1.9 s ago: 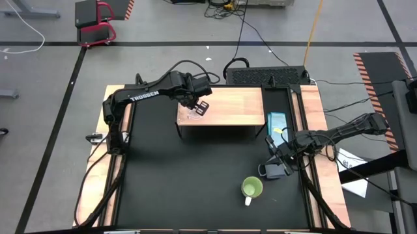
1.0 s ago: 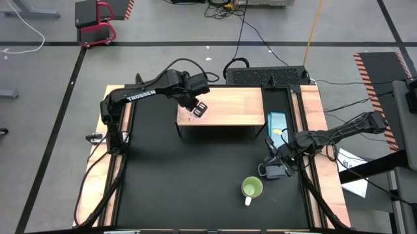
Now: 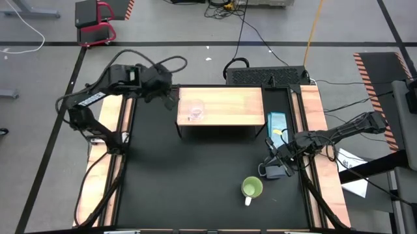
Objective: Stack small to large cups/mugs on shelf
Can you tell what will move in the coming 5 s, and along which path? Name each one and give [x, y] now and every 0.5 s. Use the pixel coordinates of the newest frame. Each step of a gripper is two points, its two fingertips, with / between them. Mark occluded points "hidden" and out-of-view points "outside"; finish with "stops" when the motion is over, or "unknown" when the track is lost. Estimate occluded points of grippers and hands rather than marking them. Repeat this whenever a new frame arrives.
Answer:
left gripper: [165, 103]/[175, 110] [168, 117]/[174, 122] [171, 132]/[174, 134] [174, 139]/[174, 140] [176, 135]/[176, 137] [177, 134]/[177, 135] [177, 134]/[177, 135] [179, 131]/[179, 133] [182, 127]/[182, 129] [185, 122]/[185, 124] [186, 118]/[186, 120]

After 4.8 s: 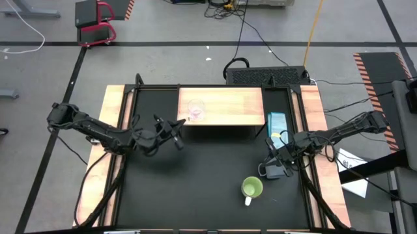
left gripper: [186, 119]/[186, 121] [186, 115]/[186, 117] [188, 116]/[189, 118] [191, 119]/[191, 121] [193, 122]/[193, 123] [188, 141]/[188, 142] [186, 150]/[186, 152] stops
right gripper: [263, 162]/[268, 166] [263, 162]/[268, 166] [263, 162]/[268, 166] [263, 162]/[268, 166] [263, 162]/[268, 166] [263, 162]/[268, 166] [263, 162]/[268, 165] [264, 163]/[269, 166] [267, 171]/[270, 172] stops

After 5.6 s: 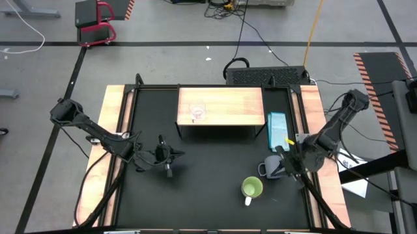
gray mug: [274, 167] [274, 167] [274, 167] [274, 167] [274, 167] [273, 164] [273, 162] [273, 162] [273, 161] [272, 156] [271, 153]
right gripper: [271, 174]/[274, 175] [273, 173]/[275, 175] [274, 176]/[275, 178] [275, 178]/[276, 181] [278, 173]/[277, 175] [278, 171]/[276, 173] [279, 170]/[276, 172] [281, 169]/[275, 172] [282, 165]/[274, 169] [280, 158]/[271, 162] [279, 154]/[272, 159]

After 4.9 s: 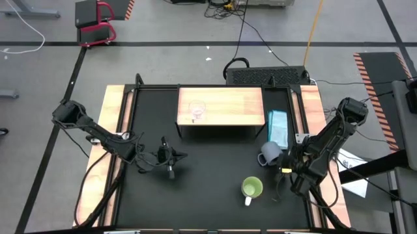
gray mug: [272, 153] [269, 152] [267, 150] [254, 151] stops
right gripper: [280, 155]/[273, 160] [275, 149]/[270, 155] [273, 144]/[269, 151] [268, 144]/[265, 151] [263, 144]/[261, 150] [256, 147]/[255, 152] [253, 145]/[254, 151] [254, 138]/[256, 147] [250, 135]/[253, 145] [246, 133]/[250, 144] [243, 128]/[248, 142]

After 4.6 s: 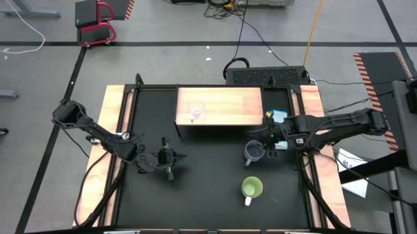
right gripper: [246, 133]/[250, 144] [243, 128]/[248, 142] [245, 129]/[250, 142] [247, 132]/[253, 145] [246, 137]/[256, 149] [247, 138]/[257, 149] [248, 139]/[258, 150] [248, 139]/[258, 150] stops

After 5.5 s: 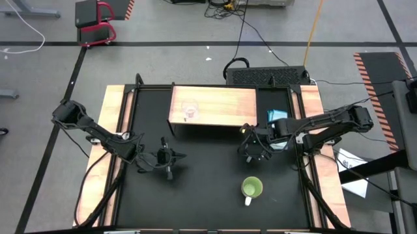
gray mug: [254, 148] [252, 148] [250, 148] [246, 147] [242, 139] [238, 125] [237, 112] stops
right gripper: [246, 142]/[256, 151] [248, 143]/[253, 148] [247, 144]/[251, 147] [246, 142]/[249, 146] [242, 134]/[246, 137] [240, 120]/[243, 123] [240, 108]/[243, 111] stops

